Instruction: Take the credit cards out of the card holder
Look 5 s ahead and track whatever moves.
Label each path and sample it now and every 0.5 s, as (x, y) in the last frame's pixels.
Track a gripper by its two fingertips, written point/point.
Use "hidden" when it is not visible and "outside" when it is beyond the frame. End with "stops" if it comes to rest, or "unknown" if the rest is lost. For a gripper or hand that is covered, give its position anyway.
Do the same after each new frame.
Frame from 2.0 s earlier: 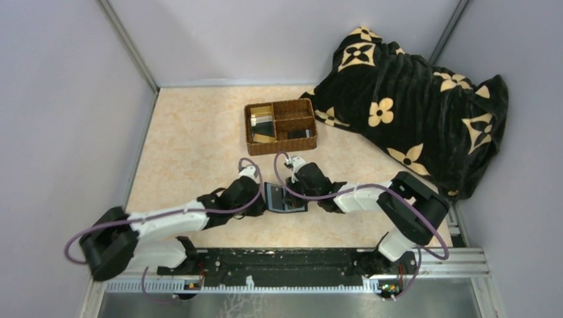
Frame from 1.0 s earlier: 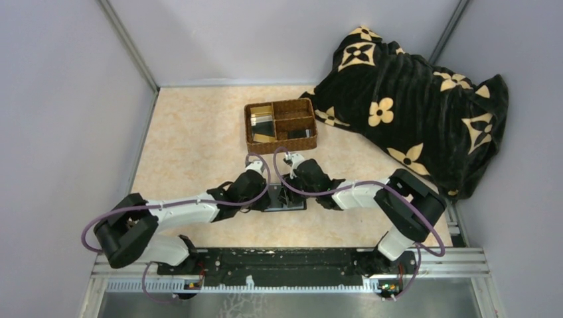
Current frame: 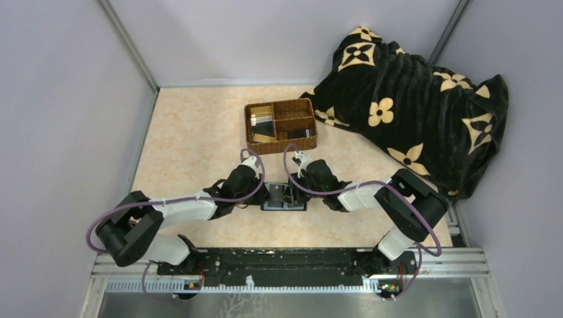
black card holder: (284, 197) (286, 197) (287, 197) (289, 197) (292, 197) (295, 193) (296, 192) (293, 185) (296, 185) (298, 190) (298, 191)
black credit card: (276, 196) (278, 195) (280, 195) (281, 194) (284, 194) (288, 192) (288, 191) (288, 186) (290, 186) (294, 190) (295, 191)
robot's left gripper: (270, 195)/(271, 195) (266, 195)/(268, 195) (269, 193)/(270, 193) (271, 192)/(272, 192) (276, 193)/(276, 193) (279, 194)/(279, 194) (280, 194)/(280, 194) (282, 194)/(282, 194) stops
robot's right gripper: (281, 198)/(286, 196) (282, 198)/(286, 196) (282, 198)/(287, 197) (284, 199)/(294, 197) (284, 196)/(292, 195) (287, 192)/(294, 192) (289, 188)/(294, 190) (284, 181)/(287, 182) (289, 183)/(292, 183) (297, 191)/(298, 191) (296, 191)/(298, 191)

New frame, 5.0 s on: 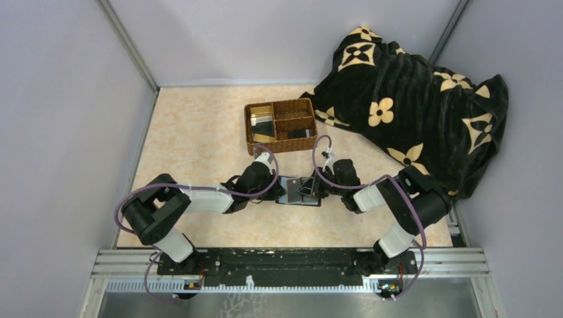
robot's right gripper: (296, 191)/(298, 191) (296, 191)/(298, 192) (297, 191)/(299, 192) (298, 198)/(300, 199) (301, 200)/(301, 200) (304, 201)/(305, 201) (306, 201)/(307, 201) (306, 199)/(306, 199) (303, 190)/(303, 190) stops

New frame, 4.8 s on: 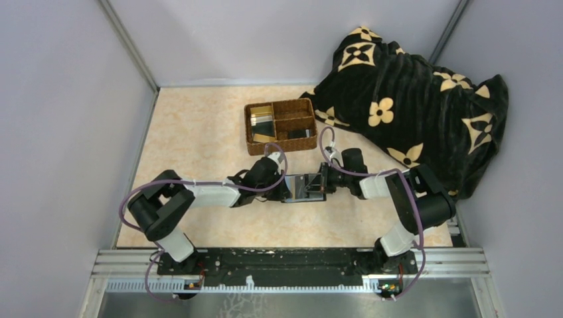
black credit card: (303, 186) (303, 186) (304, 186) (306, 186) (307, 185) (313, 184) (319, 182) (323, 178) (321, 175) (313, 174) (302, 173)
robot's left gripper: (290, 194)/(290, 194) (290, 192)/(290, 192) (298, 185)/(300, 185) (296, 184)/(299, 185) (297, 183)/(301, 183) (299, 183)/(301, 184) (298, 183)/(301, 183) (292, 182)/(295, 182) (277, 185)/(280, 185) (282, 172)/(289, 172) (284, 172)/(286, 172)
robot's right gripper: (305, 189)/(305, 189) (305, 190)/(305, 190) (305, 190)/(305, 190) (305, 190)/(305, 190) (311, 188)/(311, 188) (317, 186)/(317, 186) (322, 184)/(322, 184) (326, 180)/(326, 180) (325, 178)/(325, 178) (313, 174)/(313, 174) (302, 171)/(302, 171)

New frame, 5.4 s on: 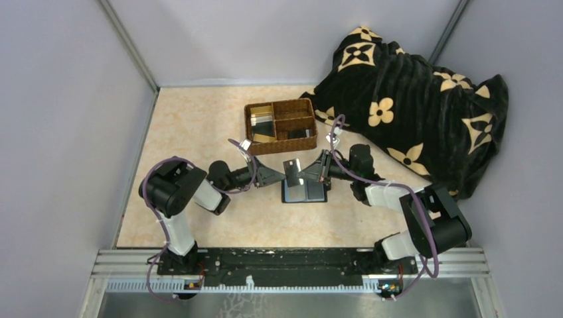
black credit card: (293, 172) (291, 173) (289, 174) (289, 176) (289, 178) (289, 174) (289, 156) (279, 137) (272, 123) (282, 137) (291, 149)
wicker basket: (281, 127) (281, 127) (281, 127) (281, 127) (281, 127) (281, 127) (281, 127) (280, 127) (278, 128) (277, 133) (281, 141)
robot's left gripper: (285, 177)/(286, 176) (285, 178)/(286, 177) (285, 179)/(285, 179) (285, 182)/(285, 182) (288, 187)/(288, 187) (293, 196)/(293, 196) (286, 202)/(287, 201) (278, 198)/(280, 200) (272, 192)/(278, 196) stops
robot's right gripper: (297, 175)/(297, 175) (294, 176)/(294, 176) (293, 177)/(293, 177) (293, 177)/(293, 177) (293, 177)/(293, 177) (292, 170)/(292, 170) (291, 153)/(291, 153) (282, 117)/(282, 117) (274, 125)/(274, 125) (285, 147)/(285, 147) (292, 154)/(292, 154)

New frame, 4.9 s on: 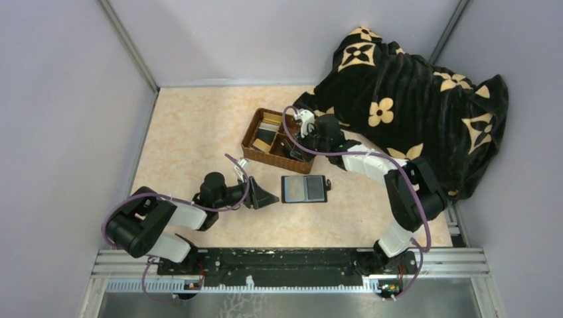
black card holder: (304, 189) (304, 191) (304, 191) (304, 191) (304, 191) (304, 191) (304, 192) (305, 196) (308, 202) (310, 209) (311, 213)
black credit card: (289, 148) (297, 148) (303, 131) (309, 120) (309, 127) (310, 133) (310, 133) (309, 135) (299, 133) (288, 130) (277, 130)
wicker basket: (281, 141) (281, 142) (281, 141) (281, 141) (281, 141) (281, 141) (282, 142) (282, 148) (286, 153) (289, 158) (291, 162)
robot's left gripper: (272, 195)/(279, 199) (274, 182)/(282, 186) (263, 106)/(281, 109) (267, 129)/(279, 133) (267, 144)/(285, 153) (260, 137)/(277, 143) (264, 145)/(270, 148) (270, 156)/(270, 156) (278, 168)/(285, 171) (262, 155)/(283, 159) (240, 137)/(262, 136)
robot's right gripper: (291, 154)/(291, 154) (300, 157)/(300, 157) (307, 134)/(307, 134) (314, 129)/(314, 129) (315, 136)/(315, 136) (314, 137)/(314, 137) (314, 137)/(314, 137) (314, 139)/(314, 139) (311, 142)/(311, 142) (302, 141)/(302, 141) (280, 133)/(280, 133)

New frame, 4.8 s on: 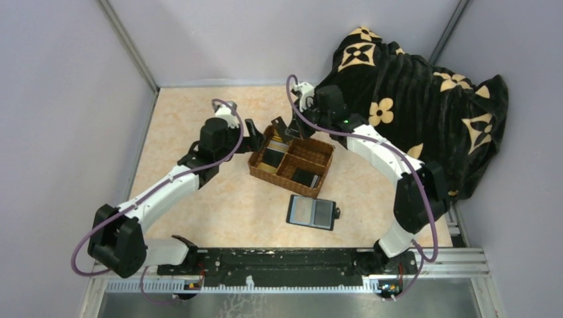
black credit card: (281, 128) (275, 135) (272, 145) (269, 154) (271, 157) (272, 160) (272, 160) (272, 160) (266, 157) (259, 154) (253, 153)
wicker basket: (291, 162) (291, 162) (291, 162) (291, 162) (291, 162) (291, 162) (291, 162) (292, 162) (286, 158) (279, 153) (271, 150)
robot's left gripper: (243, 136)/(265, 136) (240, 141)/(262, 141) (239, 144)/(260, 143) (239, 143)/(260, 143) (239, 143)/(261, 143) (258, 147)/(277, 151) (269, 152)/(288, 159) (268, 155)/(287, 162) (266, 157)/(285, 163) (264, 156)/(283, 163) (276, 170)/(293, 179)
robot's right gripper: (286, 132)/(286, 132) (275, 146)/(275, 146) (271, 152)/(271, 152) (274, 158)/(274, 158) (275, 155)/(277, 152) (288, 141)/(293, 138) (320, 163)/(320, 163) (335, 173)/(335, 173) (325, 176)/(325, 176) (315, 164)/(315, 164) (310, 154)/(310, 154)

